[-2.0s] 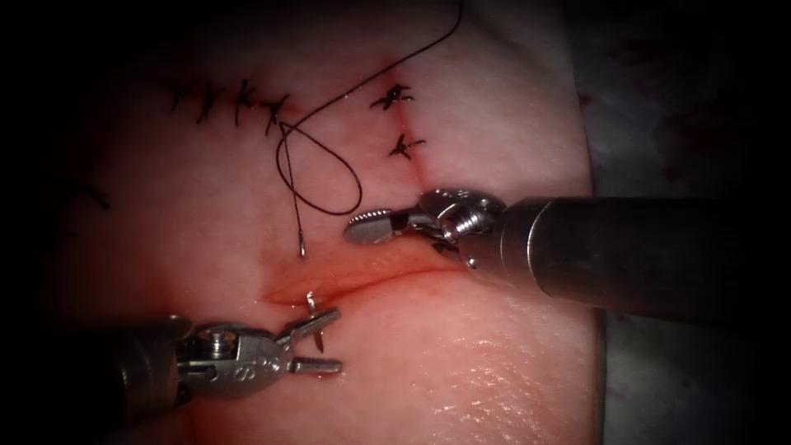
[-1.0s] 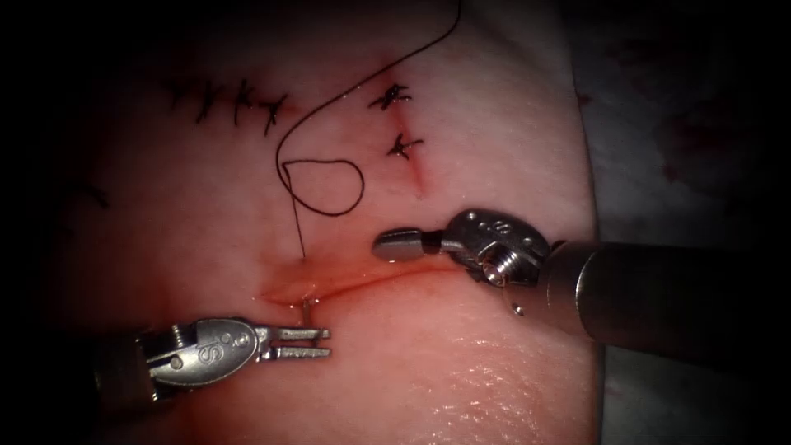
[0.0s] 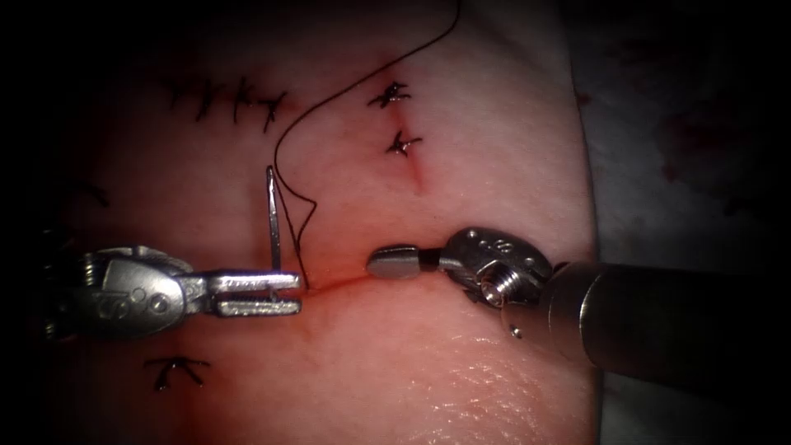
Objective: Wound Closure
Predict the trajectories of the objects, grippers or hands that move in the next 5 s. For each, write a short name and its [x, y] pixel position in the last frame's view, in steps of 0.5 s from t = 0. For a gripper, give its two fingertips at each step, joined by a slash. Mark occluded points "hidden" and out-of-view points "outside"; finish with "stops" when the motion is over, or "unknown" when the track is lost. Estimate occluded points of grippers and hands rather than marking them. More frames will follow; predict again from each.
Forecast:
curved suture needle: [274, 235] [294, 256] [314, 278] [313, 279] [320, 284] [324, 288] [327, 292] [326, 292] [339, 272] [333, 272] [330, 281]
left gripper: [299, 281]/[300, 308] [320, 305]/[321, 329] [341, 329]/[341, 350] [342, 331]/[342, 352] [351, 335]/[351, 355] [353, 339]/[353, 359] [356, 341]/[356, 362] [346, 334]/[347, 376] [307, 282]/[316, 393] [296, 302]/[297, 313] [301, 297]/[296, 307]
right gripper: [370, 258]/[367, 267] [349, 251]/[344, 268] [328, 244]/[320, 268] [324, 247]/[320, 271] [309, 258]/[303, 281] [305, 280]/[302, 291] [299, 280]/[297, 289] [293, 274]/[290, 280] [306, 245]/[304, 252] [300, 235]/[298, 245] [298, 239]/[297, 251]

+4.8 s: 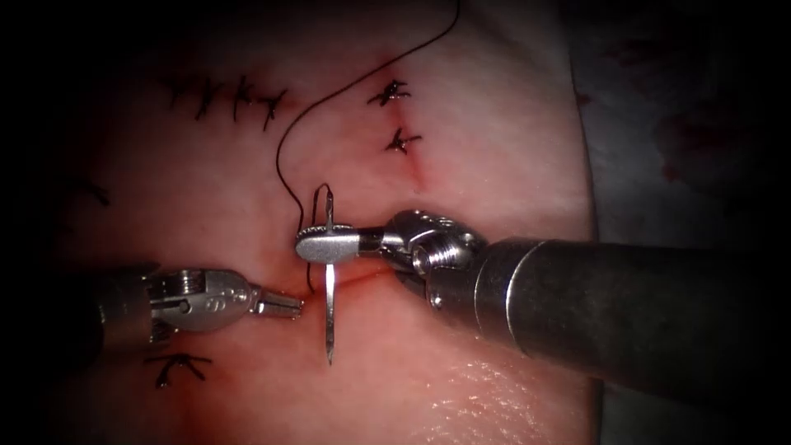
curved suture needle: [330, 277] [330, 287] [315, 266] [309, 250] [307, 266] [301, 279] [298, 283] [298, 272] [299, 264] [304, 260] [307, 262]
left gripper: [303, 302]/[300, 311] [299, 290]/[290, 300] [297, 294]/[279, 307] [297, 298]/[272, 318] [300, 298]/[269, 321] [297, 296]/[269, 322] [293, 305]/[273, 334] [287, 331]/[284, 361] [289, 349]/[295, 377] [304, 355]/[307, 376] [309, 362]/[311, 378]
right gripper: [298, 237]/[297, 248] [298, 242]/[297, 256] [283, 215]/[281, 230] [287, 184]/[282, 205] [279, 206]/[274, 227] [277, 230]/[272, 251] [277, 238]/[272, 258] [280, 222]/[274, 240] [283, 208]/[276, 224] [285, 198]/[278, 213] [282, 203]/[277, 215]

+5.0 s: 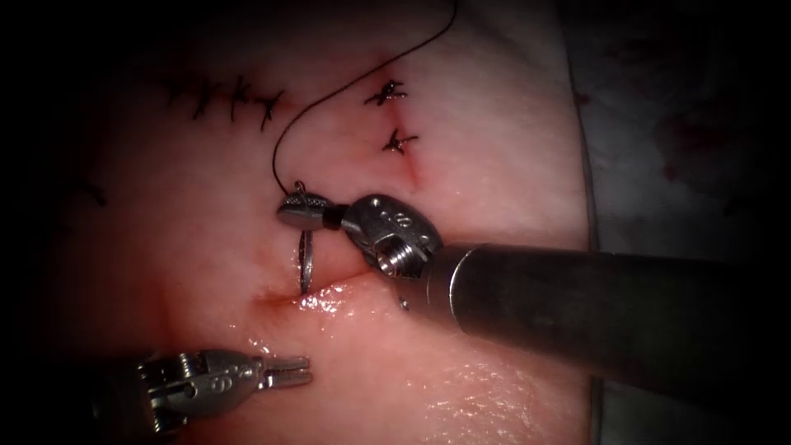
curved suture needle: [307, 262] [301, 266] [299, 275] [298, 282] [298, 287] [297, 291] [289, 298] [289, 303] [276, 328] [274, 338] [290, 316]
black suture thread: [313, 142] [311, 143] [310, 146] [310, 148] [310, 150] [310, 152] [308, 155] [308, 157] [307, 162] [308, 164] [315, 161]
left gripper: [309, 362]/[311, 378] [305, 367]/[306, 383] [302, 374]/[304, 388] [302, 379]/[303, 392] [302, 383]/[302, 395] [301, 386]/[301, 399] [299, 391]/[299, 404] [299, 396]/[298, 409] [296, 396]/[295, 408] [294, 398]/[293, 410] [264, 361]/[269, 405]
right gripper: [282, 203]/[277, 215] [274, 210]/[270, 221] [268, 220]/[264, 231] [264, 228]/[260, 237] [264, 233]/[260, 241] [264, 239]/[260, 246] [250, 246]/[247, 253] [252, 254]/[249, 261] [242, 295]/[241, 302] [242, 312]/[241, 317] [273, 298]/[266, 311]

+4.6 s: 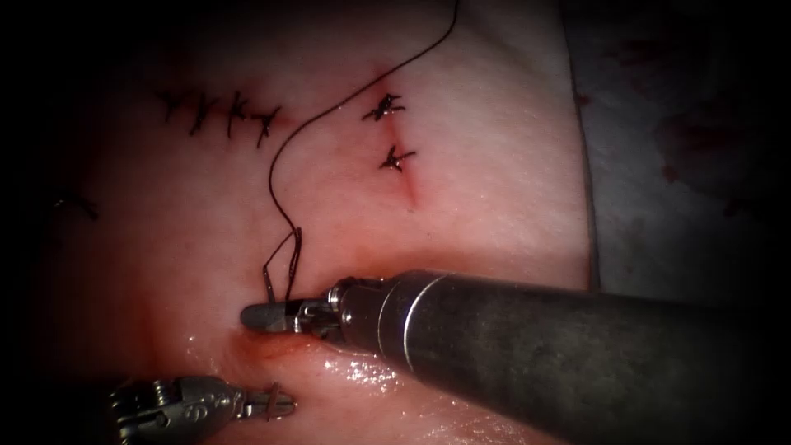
curved suture needle: [274, 339] [294, 310] [305, 288] [304, 279] [298, 282] [283, 295] [267, 309] [245, 330] [211, 363] [187, 356] [167, 377]
black suture thread: [308, 164] [316, 161] [321, 157] [321, 155] [320, 155] [318, 160] [315, 164] [313, 165] [309, 161] [304, 172] [300, 187]
left gripper: [294, 398]/[293, 410] [256, 352]/[264, 403] [248, 316]/[258, 394] [298, 308]/[298, 379] [312, 299]/[312, 347] [299, 296]/[297, 329] [286, 293]/[283, 312] [252, 308]/[248, 321] [187, 349]/[180, 370] [166, 387]/[158, 418] [143, 415]/[135, 439]
right gripper: [242, 314]/[241, 319] [281, 294]/[272, 310] [320, 277]/[307, 302] [358, 262]/[346, 293] [373, 259]/[364, 295] [352, 287]/[345, 331] [331, 315]/[327, 368] [314, 327]/[310, 386] [303, 313]/[297, 377] [288, 298]/[282, 361] [283, 321]/[282, 331]

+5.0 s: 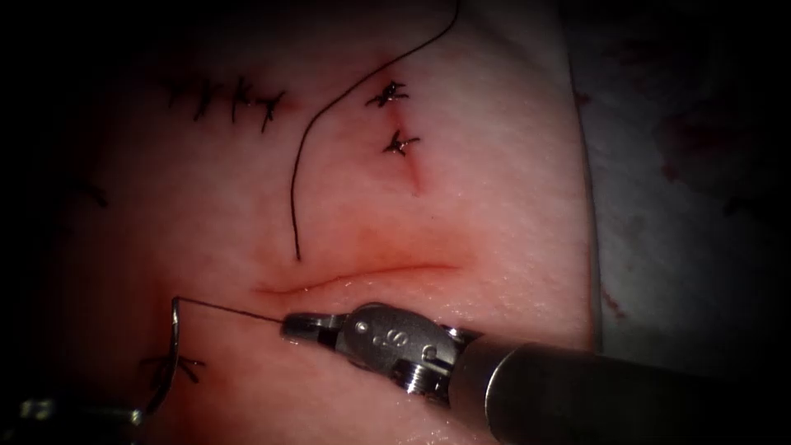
curved suture needle: [167, 377] [131, 343] [95, 308] [67, 281] [76, 299] [98, 335] [74, 319] [49, 303] [49, 303] [82, 303] [77, 300]
black suture thread: [300, 187] [290, 195] [279, 204] [271, 211] [267, 222] [254, 265] [253, 259] [252, 253] [252, 250] [253, 263] [246, 263]
left gripper: [143, 415]/[135, 439] [110, 382]/[105, 407] [76, 348]/[75, 375] [49, 321]/[51, 352] [57, 344]/[58, 372] [84, 379]/[85, 408] [57, 361]/[58, 387] [30, 342]/[31, 365] [30, 342]/[31, 367] [67, 336]/[68, 363] [62, 335]/[64, 362]
right gripper: [283, 321]/[282, 331] [278, 316]/[278, 347] [273, 310]/[274, 363] [267, 299]/[268, 370] [266, 351]/[266, 362] [238, 425]/[239, 436] [267, 360]/[271, 400] [297, 295]/[304, 363] [278, 320]/[279, 331] outside outside

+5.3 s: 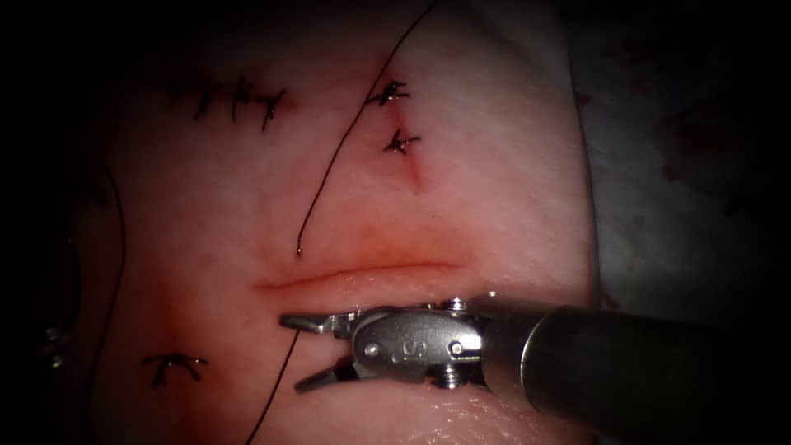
right gripper: [279, 320]/[295, 388] [281, 348]/[285, 370] [265, 404]/[270, 411] [257, 436]/[264, 441] [269, 425]/[274, 434] [281, 414]/[283, 428] [272, 426]/[280, 439] [275, 430]/[283, 442] [286, 427]/[291, 439] [293, 425]/[295, 438] outside

